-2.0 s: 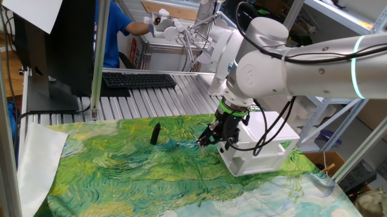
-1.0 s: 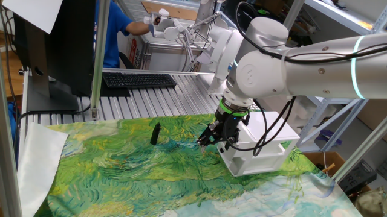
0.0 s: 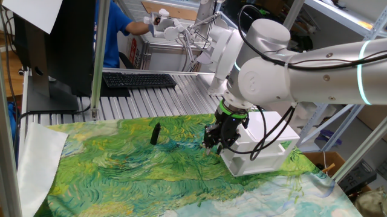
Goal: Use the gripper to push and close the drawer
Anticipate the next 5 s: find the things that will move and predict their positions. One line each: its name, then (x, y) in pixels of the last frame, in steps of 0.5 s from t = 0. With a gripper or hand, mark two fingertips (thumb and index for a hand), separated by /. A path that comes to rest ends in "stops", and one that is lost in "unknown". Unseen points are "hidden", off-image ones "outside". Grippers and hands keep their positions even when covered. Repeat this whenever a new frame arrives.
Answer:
human hand on the right: (156, 22)/(158, 19) (156, 22)/(158, 19) (154, 19)/(157, 16) (151, 14)/(154, 10) (150, 14)/(152, 10) (150, 14)/(152, 10) (150, 16)/(153, 12) (151, 16)/(154, 13) (155, 17)/(157, 13) (157, 17)/(159, 14) (160, 17)/(162, 14)
gripper: (205, 153)/(218, 153) (211, 153)/(211, 153) (209, 151)/(209, 151) (202, 139)/(202, 139) (198, 134)/(198, 134) (196, 131)/(196, 131) (195, 132)/(195, 132) (197, 133)/(197, 133) (202, 132)/(202, 132) (210, 131)/(210, 131) (213, 131)/(213, 131)

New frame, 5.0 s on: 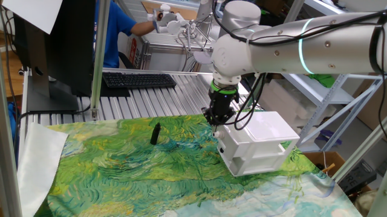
white drawer with white knob: (247, 137) (247, 137) (247, 137) (251, 137) (254, 137) (256, 136) (258, 136) (261, 136) stops
human hand on the right: (160, 17)/(162, 14) (161, 19)/(164, 15) (163, 19)/(166, 16) (166, 18)/(169, 15) (168, 19)/(170, 15) (169, 20)/(171, 16) (170, 20)/(172, 17) stops
gripper: (213, 131)/(213, 131) (217, 132)/(217, 132) (220, 132)/(220, 132) (226, 130)/(226, 130) (229, 130)/(229, 130) (231, 131)/(231, 131) (233, 132)/(233, 132) (235, 132)/(235, 132) stops

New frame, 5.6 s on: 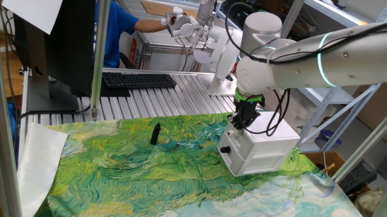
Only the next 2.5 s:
human hand on the right: (173, 20)/(175, 17) (171, 19)/(174, 15) (166, 14)/(168, 11) (160, 12)/(162, 9) (156, 14)/(158, 10) (152, 15)/(155, 11)
gripper: (239, 133)/(239, 133) (238, 132)/(238, 132) (230, 127)/(230, 127) (214, 124)/(214, 124) (207, 129)/(207, 129) (204, 136)/(204, 136)

